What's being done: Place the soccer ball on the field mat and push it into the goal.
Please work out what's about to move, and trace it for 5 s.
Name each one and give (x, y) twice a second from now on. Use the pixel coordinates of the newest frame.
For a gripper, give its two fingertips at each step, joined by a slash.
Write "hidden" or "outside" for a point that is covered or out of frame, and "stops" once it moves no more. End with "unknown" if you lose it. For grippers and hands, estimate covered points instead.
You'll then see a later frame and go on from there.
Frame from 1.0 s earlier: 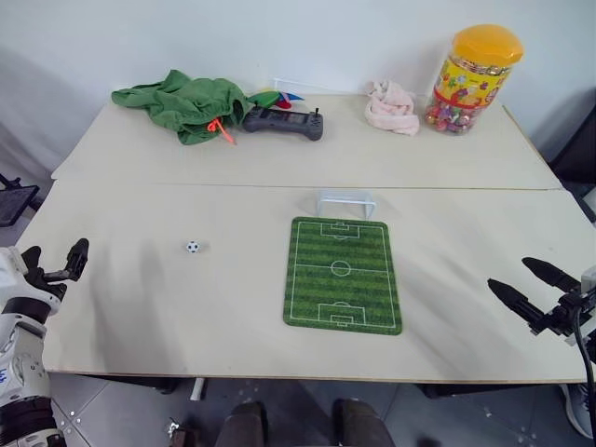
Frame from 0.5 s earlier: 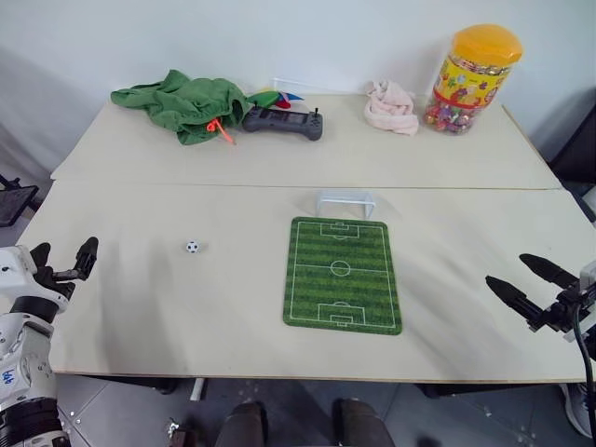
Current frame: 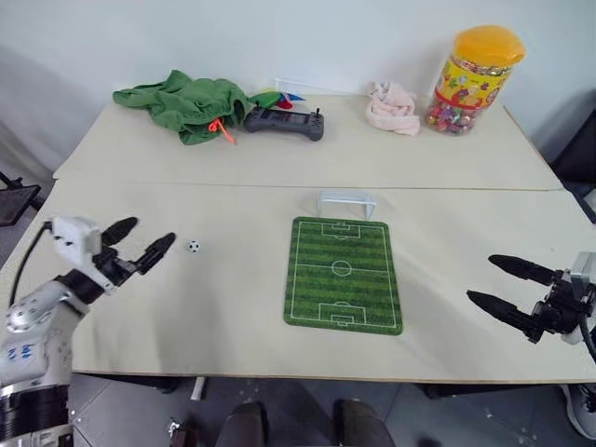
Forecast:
small black and white soccer ball: (193, 247) (197, 246) (196, 240) (252, 263) (321, 291) (342, 307) (350, 308) (351, 308) (351, 306) (354, 290) (360, 250)
left gripper: (137, 219)/(174, 234) (182, 234)/(209, 252) (195, 236)/(206, 244) (254, 257)/(263, 269) (326, 284)/(332, 301) (346, 301)/(351, 318) (355, 302)/(359, 319) (355, 290)/(360, 325) (356, 294)/(359, 325) (358, 293)/(360, 304) (360, 251)/(362, 258)
right gripper: (488, 258)/(467, 292) (475, 266)/(454, 303) (482, 267)/(459, 303) (485, 275)/(465, 313) (486, 287)/(471, 329) (494, 291)/(474, 330) (493, 290)/(473, 329) (496, 283)/(474, 321) (496, 282)/(474, 320) (497, 287)/(476, 328) (503, 293)/(478, 334)

